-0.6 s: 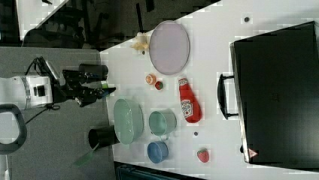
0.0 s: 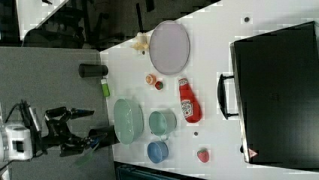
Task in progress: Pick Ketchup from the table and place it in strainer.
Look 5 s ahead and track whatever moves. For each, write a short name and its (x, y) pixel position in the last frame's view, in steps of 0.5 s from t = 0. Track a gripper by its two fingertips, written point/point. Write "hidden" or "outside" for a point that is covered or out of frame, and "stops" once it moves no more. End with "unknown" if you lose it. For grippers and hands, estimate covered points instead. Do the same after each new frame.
red ketchup bottle: (189, 101) (189, 101) (189, 101) (189, 101) (189, 101) (186, 101) (176, 102) (155, 104) (119, 107) (108, 111) (115, 114)
robot gripper: (94, 112)/(107, 135) (126, 106)/(132, 120) (158, 100)/(156, 105) (178, 100)/(172, 100) (191, 104)/(183, 103) (195, 106)/(186, 106) (185, 106)/(177, 106) (164, 109)/(156, 108) (128, 113)/(120, 113) (117, 117)/(109, 117) (122, 120)/(115, 121)

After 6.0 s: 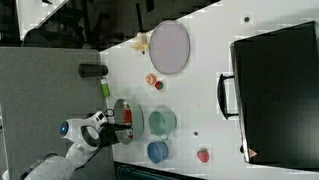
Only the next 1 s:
robot gripper: (132, 127)/(127, 127) (105, 117)/(108, 122) (79, 108)/(89, 117)

